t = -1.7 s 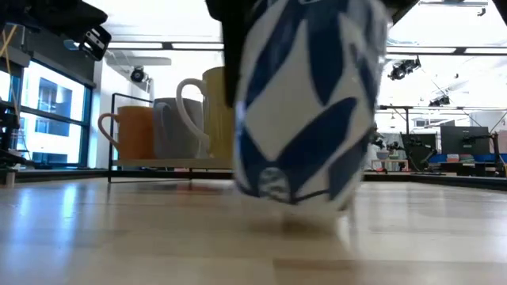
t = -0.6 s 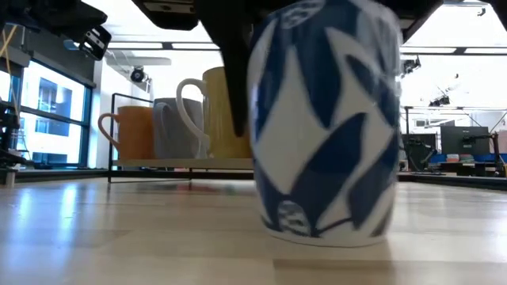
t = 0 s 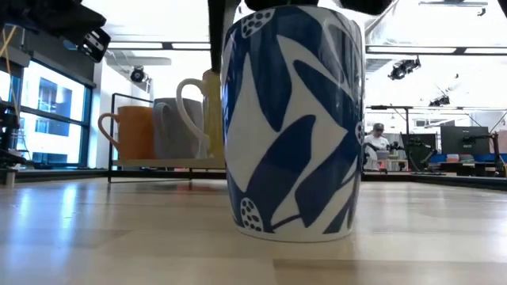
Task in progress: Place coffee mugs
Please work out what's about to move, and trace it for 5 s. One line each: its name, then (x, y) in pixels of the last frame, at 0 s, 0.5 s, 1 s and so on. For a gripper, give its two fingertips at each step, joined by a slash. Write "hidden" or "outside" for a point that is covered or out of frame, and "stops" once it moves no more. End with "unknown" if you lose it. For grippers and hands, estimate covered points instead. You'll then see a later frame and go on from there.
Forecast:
robot's left gripper: (102, 7)/(102, 7) (102, 8)/(102, 8) (102, 7)/(102, 7) (110, 11)/(110, 11) (110, 10)/(110, 10) outside stops
robot's right gripper: (226, 82)/(247, 88) outside outside outside outside/(326, 7) outside/(296, 13) outside/(295, 11) outside/(280, 3) outside/(281, 22) outside/(324, 30) (284, 21)/(285, 53)

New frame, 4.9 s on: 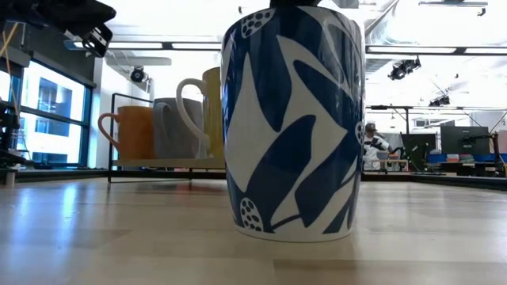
blue and white floral mug: (293, 123) (289, 122) (285, 121) (253, 78) (203, 8) (189, 16) (219, 45) (234, 65) (240, 78) (238, 86) hidden
robot's right gripper: (286, 7)/(287, 43) (276, 42)/(278, 73) (269, 96)/(273, 108) (236, 102)/(237, 103) outside outside (201, 25)/(201, 25) (223, 57)/(223, 57) (228, 64)/(228, 64) (225, 72)/(225, 72) (217, 81)/(217, 81)

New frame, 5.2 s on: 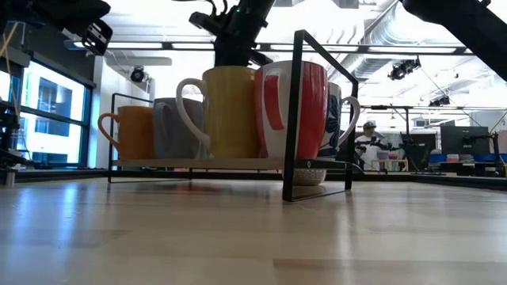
robot's right gripper: (216, 85)/(216, 85) (215, 84)/(215, 84) (211, 93)/(211, 93) (206, 104)/(206, 104) (209, 107)/(209, 107) (208, 115)/(208, 115) (211, 117)/(211, 117) (208, 119)/(209, 119) (203, 117)/(205, 118) (202, 117)/(208, 120) (204, 107)/(211, 110)

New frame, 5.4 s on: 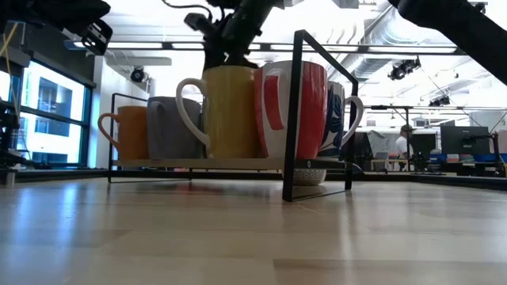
robot's right gripper: (203, 88)/(209, 91) (199, 43)/(204, 48) outside outside outside outside outside outside outside outside outside

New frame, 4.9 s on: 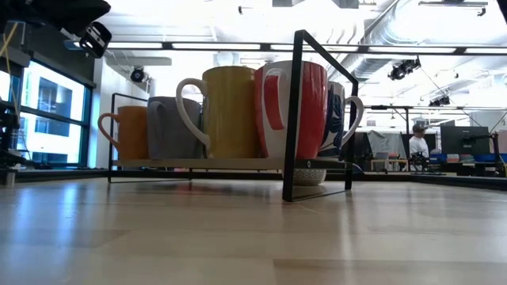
robot's left gripper: outside outside outside outside outside outside outside (136, 2)/outside stops
robot's right gripper: outside outside outside (346, 1)/(346, 1) (330, 13)/(330, 14) (329, 20)/(329, 21) (321, 12)/(321, 14) outside (263, 39)/(263, 40) (265, 49)/(265, 50) (264, 50)/(264, 52)

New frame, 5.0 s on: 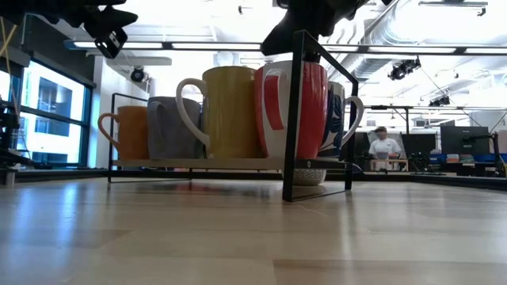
robot's right gripper: (264, 50)/(264, 52) (269, 54)/(269, 56) (256, 41)/(256, 43) (267, 57)/(267, 58) (270, 57)/(270, 59) (269, 57)/(269, 58) (267, 63)/(268, 64) (266, 75)/(266, 76) (258, 75)/(259, 76) (254, 76)/(254, 77) (241, 38)/(242, 40)

